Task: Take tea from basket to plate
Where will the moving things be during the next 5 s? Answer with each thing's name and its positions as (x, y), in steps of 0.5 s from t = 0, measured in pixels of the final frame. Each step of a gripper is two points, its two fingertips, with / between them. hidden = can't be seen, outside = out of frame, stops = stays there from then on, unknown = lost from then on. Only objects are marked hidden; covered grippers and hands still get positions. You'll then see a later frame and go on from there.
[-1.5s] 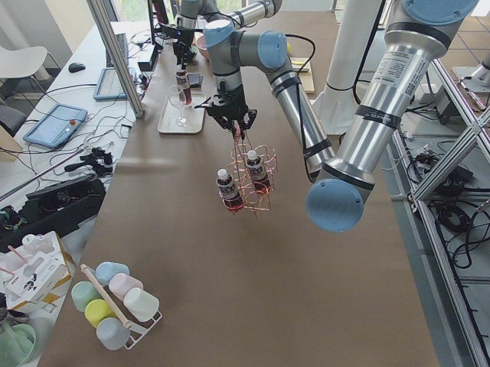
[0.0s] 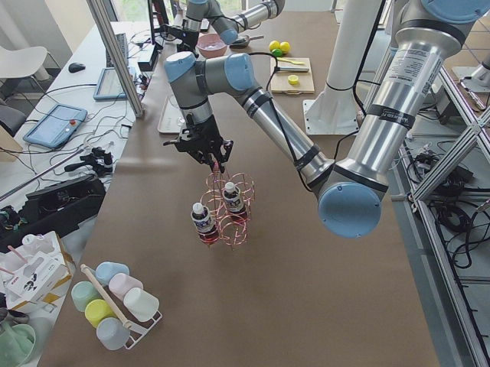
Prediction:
copper wire basket: (228, 207) (221, 211) (213, 214) (205, 218) (195, 223) stops
tea bottle with white cap: (205, 224) (198, 228) (192, 232) (182, 236) (171, 241) stops
tea bottle with white cap: (235, 203) (228, 207) (222, 210) (212, 214) (202, 219) stops
left gripper: (181, 61)/(194, 60) (186, 51)/(199, 51) (190, 41)/(203, 42) outside outside outside outside outside outside outside outside
right gripper: (213, 169)/(222, 170) (204, 175)/(214, 176) (196, 181)/(206, 182) (184, 185)/(194, 187) (169, 188)/(179, 190) (161, 191)/(171, 193) (159, 194)/(171, 194) (170, 183)/(191, 182) (182, 171)/(212, 168) (205, 191)/(230, 188) (229, 220)/(246, 215)

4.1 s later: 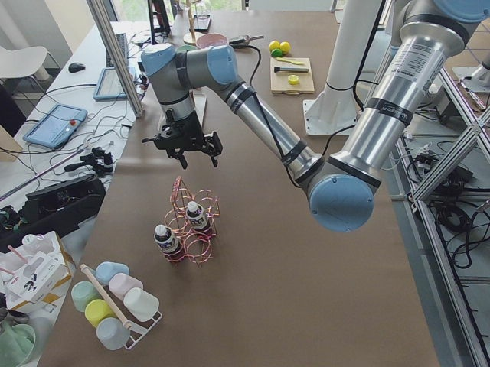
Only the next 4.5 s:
right gripper: (185, 168)/(216, 166) (209, 197)/(233, 193) (234, 225)/(250, 220) (256, 252)/(264, 246) (249, 265)/(256, 259) (242, 278)/(247, 272) (235, 289)/(239, 283) (230, 292)/(232, 286) stops

